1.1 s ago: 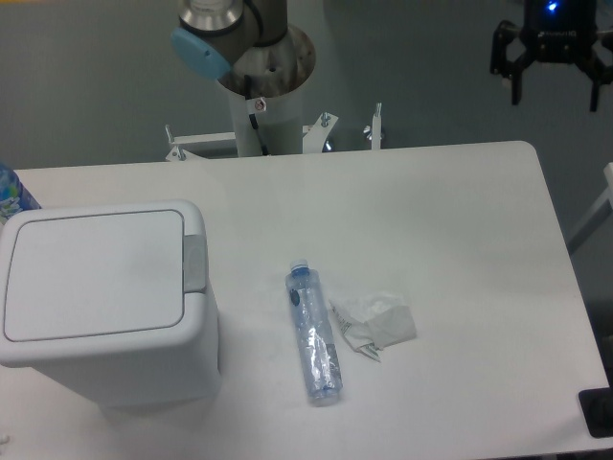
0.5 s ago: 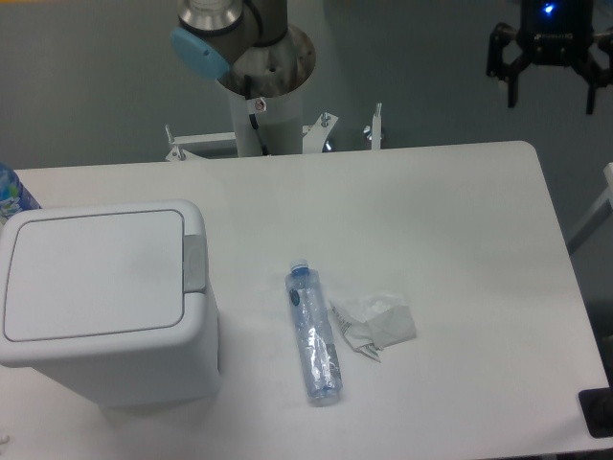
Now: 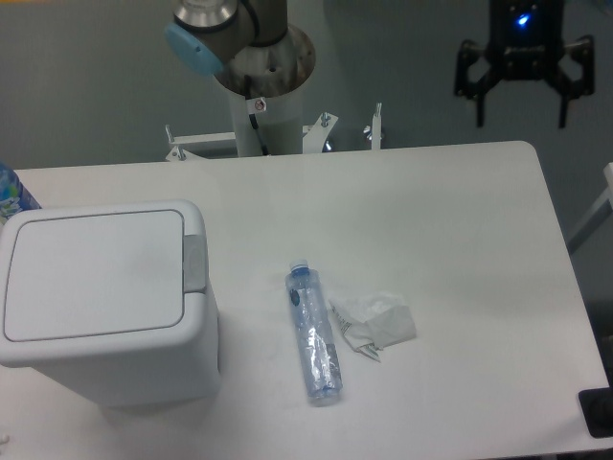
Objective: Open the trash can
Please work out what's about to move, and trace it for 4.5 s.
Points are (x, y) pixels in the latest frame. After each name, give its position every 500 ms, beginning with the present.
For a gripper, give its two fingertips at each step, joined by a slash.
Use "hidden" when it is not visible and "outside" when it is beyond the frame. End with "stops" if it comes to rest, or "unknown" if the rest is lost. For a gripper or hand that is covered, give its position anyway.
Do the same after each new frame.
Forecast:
white trash can lid: (95, 275) (95, 275) (95, 275) (95, 275) (95, 275) (95, 275) (95, 275) (95, 275) (53, 256) (16, 252)
gripper: (566, 120)/(489, 120) (490, 159)/(413, 162) (381, 206)/(307, 205) (314, 240)/(242, 234) (279, 264)/(207, 256) (272, 272)/(201, 264) (273, 275)/(202, 266) stops

